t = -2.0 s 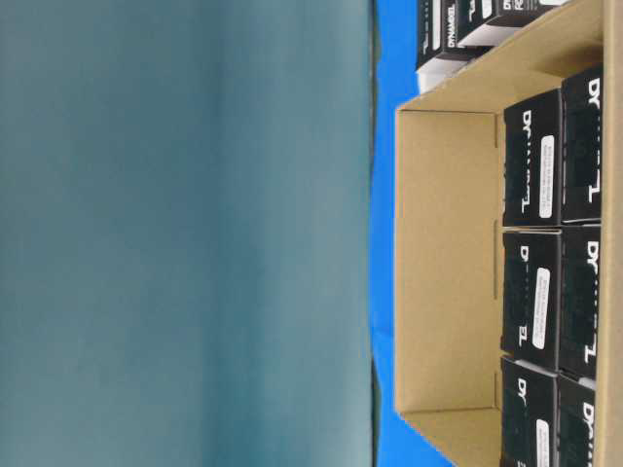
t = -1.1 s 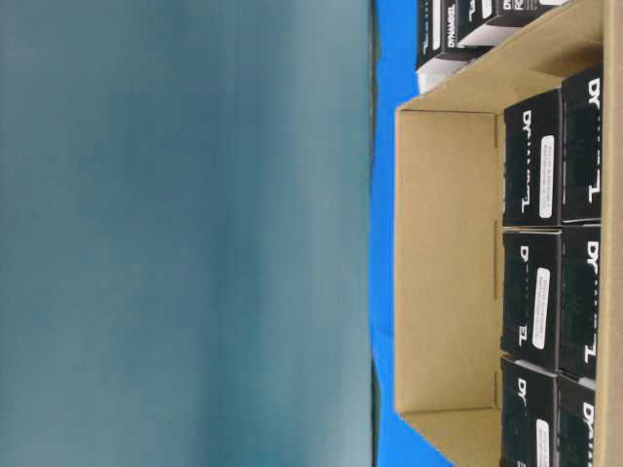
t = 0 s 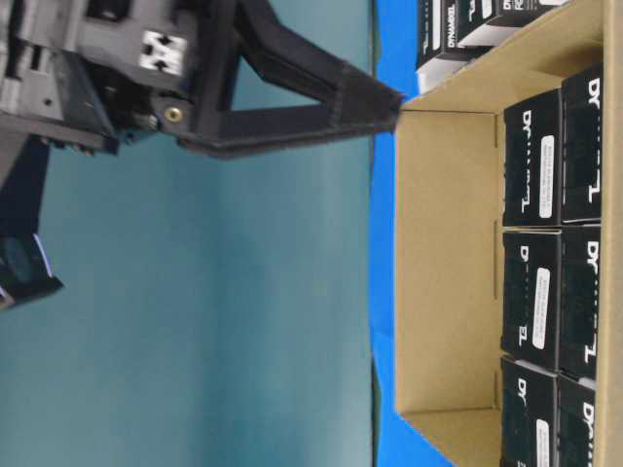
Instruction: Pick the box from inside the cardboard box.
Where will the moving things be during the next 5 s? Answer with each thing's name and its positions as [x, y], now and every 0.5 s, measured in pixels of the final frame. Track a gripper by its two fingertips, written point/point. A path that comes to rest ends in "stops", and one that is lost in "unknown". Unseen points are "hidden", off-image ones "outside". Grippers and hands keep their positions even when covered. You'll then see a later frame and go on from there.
black Dynamixel box: [549, 159] [549, 159] [548, 159] [538, 160] [517, 157] [513, 157] [507, 159] [427, 161] [301, 78] hidden hidden
black robot gripper: [401, 109]/[389, 115] [504, 139]/[487, 142] [546, 171]/[524, 171] [556, 170]/[530, 169] [538, 165]/[513, 165] [542, 164]/[516, 164] [551, 168]/[520, 167] [465, 170]/[441, 169] outside outside outside

